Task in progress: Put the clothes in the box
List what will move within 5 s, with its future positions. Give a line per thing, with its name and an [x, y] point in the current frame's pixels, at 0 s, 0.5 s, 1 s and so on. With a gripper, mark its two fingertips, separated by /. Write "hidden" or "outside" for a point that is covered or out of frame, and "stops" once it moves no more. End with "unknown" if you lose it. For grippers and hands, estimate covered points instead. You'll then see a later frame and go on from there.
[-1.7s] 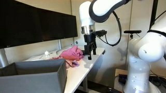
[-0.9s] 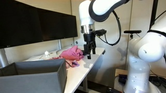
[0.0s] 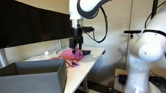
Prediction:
pink floral garment: [61, 64] [61, 64] [61, 64] [61, 64] [61, 64] [61, 64] [61, 65] [62, 65] [58, 62] [48, 51] [33, 39]
gripper: [81, 50]/[75, 53] [67, 48]/[59, 51] [60, 50]/[53, 54] [60, 55]/[54, 61] [62, 59]/[56, 65] [62, 64]/[57, 69] [60, 65]/[58, 68] [62, 66]/[61, 67] [60, 62]/[58, 63] [52, 49]/[50, 49] [40, 36]/[38, 36]

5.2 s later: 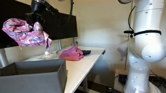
pink floral garment: [27, 35] [23, 36] [32, 45] [34, 55] [35, 66] [44, 68] [46, 72] [45, 71] [45, 71] stops
gripper: [35, 32]/[32, 32] [30, 33]/[26, 33] [40, 41]/[37, 40] [41, 50]/[38, 51] [45, 62]/[43, 64] [54, 69]/[52, 72] [58, 75]/[56, 78] [56, 72]/[53, 77] [49, 61]/[42, 69] [46, 50]/[36, 55] [53, 38]/[44, 40]

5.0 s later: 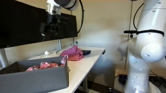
gripper: [53, 38]/[44, 40] [64, 38]/[56, 39] [72, 40]/[66, 41] [75, 43]/[69, 45] [78, 46]/[73, 48] [78, 49]/[73, 51] [73, 52]/[68, 54] [77, 51]/[72, 53] [82, 49]/[78, 51] [75, 44]/[71, 45] [78, 38]/[74, 38]

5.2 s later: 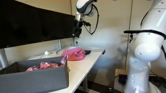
gripper: [78, 38]/[74, 38] [78, 38]/[73, 39] [74, 41]/[70, 42] [70, 44]/[65, 46] [69, 47]/[64, 48] [71, 47]/[66, 49] [76, 49]/[72, 51] [79, 51]/[74, 54] [79, 53]/[75, 56] [79, 55]/[75, 58] [78, 56]/[75, 58]

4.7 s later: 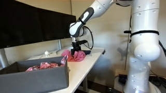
plain pink garment: [74, 56] [74, 56] [73, 56] [70, 54] [60, 50] [53, 46] [36, 37] [26, 42] [26, 54] [31, 63] [33, 66]
gripper: [79, 56]/[75, 58] [78, 57]/[75, 59] [76, 58]/[76, 58] [74, 55]/[73, 56] [64, 48]/[63, 48] [58, 44]/[56, 44] [45, 35]/[43, 35] [35, 38]/[33, 38] [36, 51]/[34, 51] [40, 65]/[38, 65] [43, 71]/[41, 72]

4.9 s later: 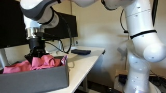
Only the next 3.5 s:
plain pink garment: [33, 66] [35, 66] [35, 65] [35, 64] stops
gripper: [43, 71]/[41, 72] [44, 70]/[41, 72] [45, 64]/[37, 70] [45, 59]/[34, 67] [41, 52]/[28, 58] [42, 42]/[30, 46] [57, 34]/[48, 36] [72, 34]/[65, 36]

